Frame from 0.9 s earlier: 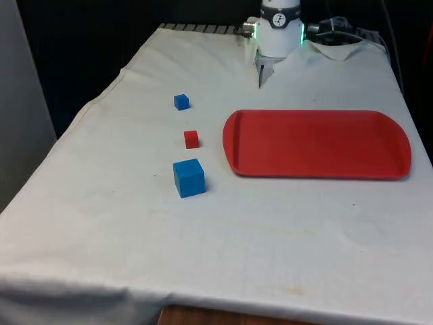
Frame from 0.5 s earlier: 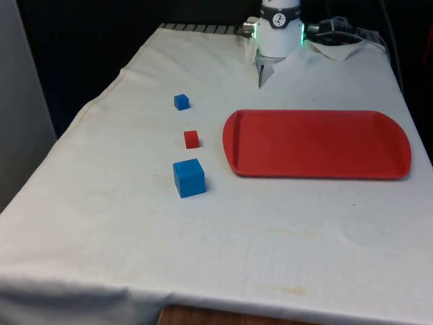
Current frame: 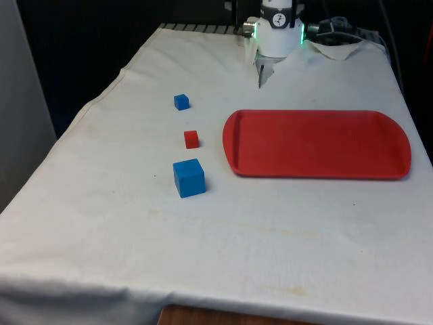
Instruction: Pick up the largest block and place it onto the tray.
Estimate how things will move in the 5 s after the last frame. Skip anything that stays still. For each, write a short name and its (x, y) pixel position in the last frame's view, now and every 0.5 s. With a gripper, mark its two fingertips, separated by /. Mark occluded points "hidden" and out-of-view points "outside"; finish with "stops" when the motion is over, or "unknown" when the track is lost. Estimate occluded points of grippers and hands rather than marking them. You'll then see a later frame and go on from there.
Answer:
large blue cube: (189, 178) (189, 178) (189, 178) (189, 178) (189, 178) (189, 178) (189, 178) (188, 178) (187, 177) (188, 152) (190, 125)
black two-finger gripper: (234, 24)/(292, 28) (218, 56)/(275, 60) (202, 87)/(258, 91) (189, 111)/(244, 113) (179, 135)/(232, 135) (170, 157)/(221, 154) (165, 172)/(215, 168) (168, 179)/(210, 176) (173, 181)/(203, 179) (173, 157)/(204, 154) (175, 129)/(206, 127)

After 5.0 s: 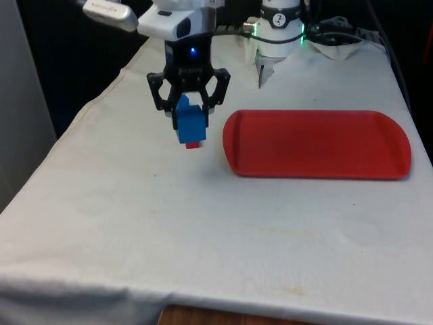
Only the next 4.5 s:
large blue cube: (190, 125) (203, 110) (224, 106) (243, 104) (258, 103) (275, 110) (290, 122) (295, 131) (296, 136) (296, 140)
black two-finger gripper: (175, 129)/(206, 127) (189, 115)/(220, 112) (210, 111)/(241, 108) (230, 109)/(260, 106) (245, 108)/(275, 106) (262, 114)/(291, 112) (277, 127)/(305, 124) (281, 132)/(312, 129) (279, 128)/(316, 125) (277, 125)/(320, 122)

